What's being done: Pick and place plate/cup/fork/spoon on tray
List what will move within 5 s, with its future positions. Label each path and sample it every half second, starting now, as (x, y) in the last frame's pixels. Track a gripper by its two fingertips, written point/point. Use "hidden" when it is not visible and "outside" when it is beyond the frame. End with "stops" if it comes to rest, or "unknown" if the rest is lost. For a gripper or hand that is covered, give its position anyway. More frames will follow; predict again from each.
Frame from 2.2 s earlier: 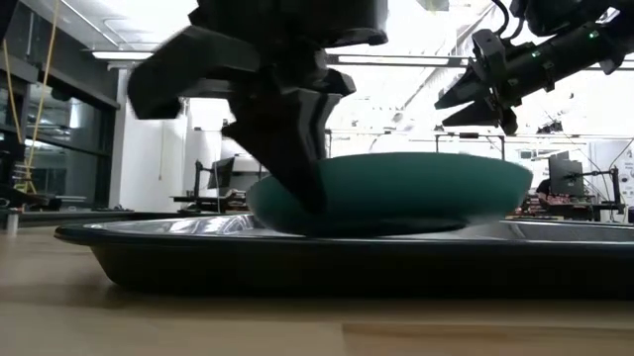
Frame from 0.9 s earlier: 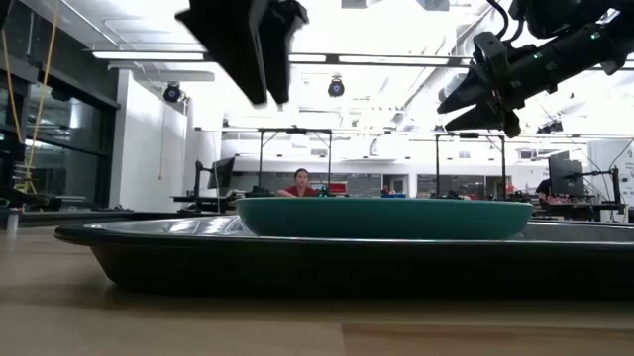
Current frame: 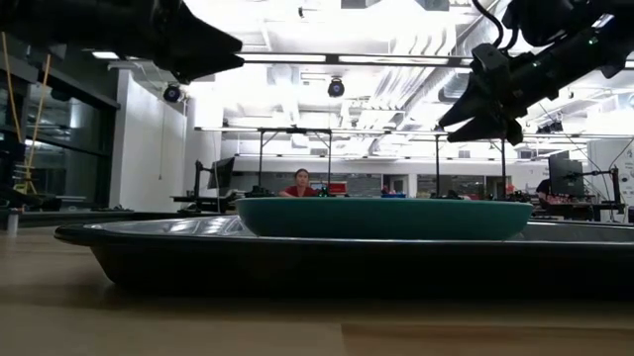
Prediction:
robot's right gripper: (440, 126)/(448, 140) (440, 127)/(448, 141) (440, 127)/(448, 140) (440, 127)/(448, 140) (440, 127)/(448, 140) (440, 127)/(447, 140) (481, 85)/(474, 117) (608, 119)/(598, 158) outside outside outside

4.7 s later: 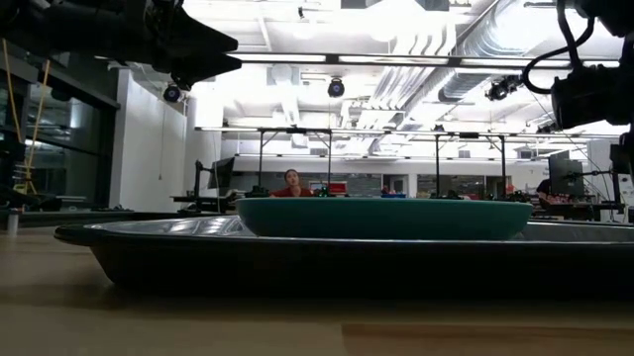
spoon with wooden handle: hidden hidden hidden hidden hidden hidden hidden hidden (417, 109) (341, 116) (310, 83)
robot's left gripper: (242, 62)/(238, 46) (242, 62)/(238, 46) (242, 62)/(238, 46) (241, 64)/(237, 48) (241, 65)/(237, 49) (241, 65)/(237, 49) (241, 65)/(237, 49) (241, 65)/(237, 48) (242, 63)/(238, 44) (282, 64)/(286, 48) (297, 105)/(304, 91)
robot's right gripper: outside outside outside outside outside outside outside (598, 66)/(598, 66) (467, 73)/(467, 73) (380, 71)/(380, 71) (359, 43)/(359, 43)

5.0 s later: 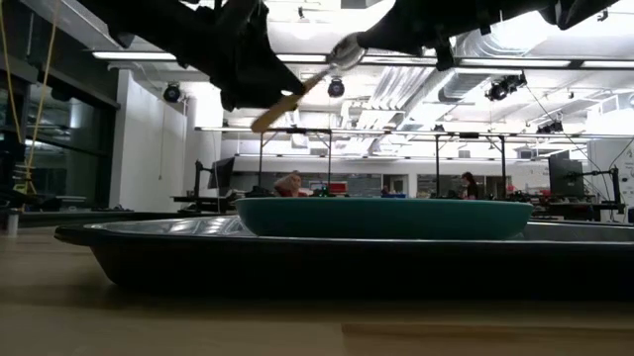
teal plate: (384, 219) (384, 219) (384, 219) (384, 219) (384, 219) (388, 219) (408, 222) (427, 226) (435, 227) (434, 227) (429, 225)
dark metal tray: (367, 257) (367, 257) (367, 257) (367, 257) (367, 257) (369, 257) (371, 270) (373, 283) (374, 289) (374, 288) (371, 284)
spoon with wooden handle: (310, 83) (306, 76) (271, 77) (291, 114) (313, 197) hidden hidden hidden hidden hidden hidden
robot's left gripper: (297, 105)/(304, 91) (295, 110)/(299, 101) (260, 104)/(261, 103) (269, 133)/(270, 132) (305, 206)/(305, 205) (307, 229)/(307, 229) (313, 229)/(313, 228) (318, 220)/(318, 219) (321, 224)/(322, 223) (325, 226)/(327, 224) (317, 200)/(322, 195)
robot's right gripper: (359, 43)/(359, 43) (355, 34)/(355, 34) (375, 53)/(379, 57) (420, 83)/(429, 95) (427, 80)/(434, 92) stops

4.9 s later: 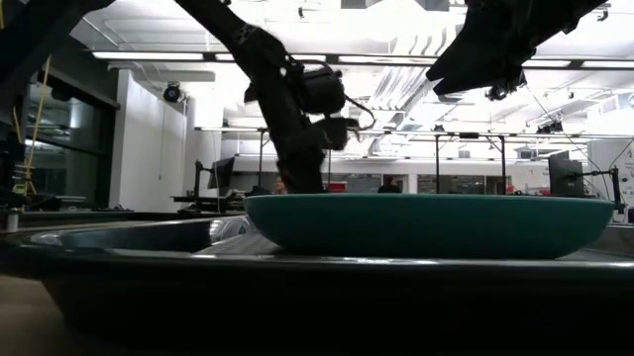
teal plate: (429, 225) (429, 225) (429, 225) (429, 225) (429, 225) (429, 225) (429, 225) (429, 225) (429, 225) (414, 225) (388, 224)
translucent blue cup: hidden hidden hidden hidden hidden (45, 61) (234, 29) hidden (612, 103) (601, 106) (583, 112)
robot's left gripper: (318, 215)/(322, 212) (314, 121)/(318, 107) (135, 17)/outside outside outside outside outside outside outside (561, 106)/(561, 106) (526, 20)/(526, 20)
robot's right gripper: (428, 80)/(434, 92) (427, 78)/(433, 91) (428, 81)/(435, 94) (429, 81)/(436, 95) (429, 82)/(436, 95) (431, 81)/(437, 96) outside outside outside outside outside

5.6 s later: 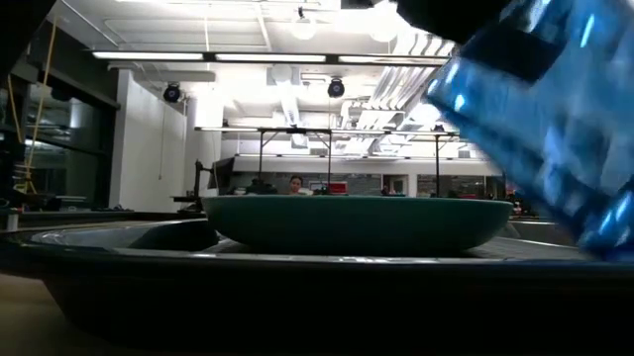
translucent blue cup: (561, 119) (551, 128) (558, 131) (582, 128) stops
robot's left gripper: (540, 60)/(540, 60) (533, 88)/(532, 89) (560, 67)/(553, 73) (593, 38)/(588, 38) (593, 32)/(588, 31) (451, 34)/(442, 24) outside (245, 4)/outside (209, 31)/(197, 10) (200, 54)/(191, 45) (179, 74)/(179, 74)
robot's right gripper: outside outside outside outside outside outside outside outside/(459, 1) stops

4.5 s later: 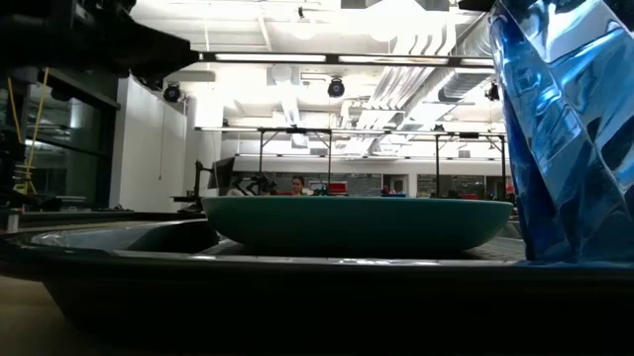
robot's left gripper: (200, 54)/(191, 45) (179, 74)/(179, 74) (178, 81)/(178, 81) (177, 86)/(177, 86) stops
robot's right gripper: outside/(459, 4) outside/(460, 6) outside/(470, 22) (514, 47)/(514, 48) (515, 53)/(515, 53) (498, 67)/(498, 67) (498, 72)/(498, 72) (497, 90)/(497, 90) stops

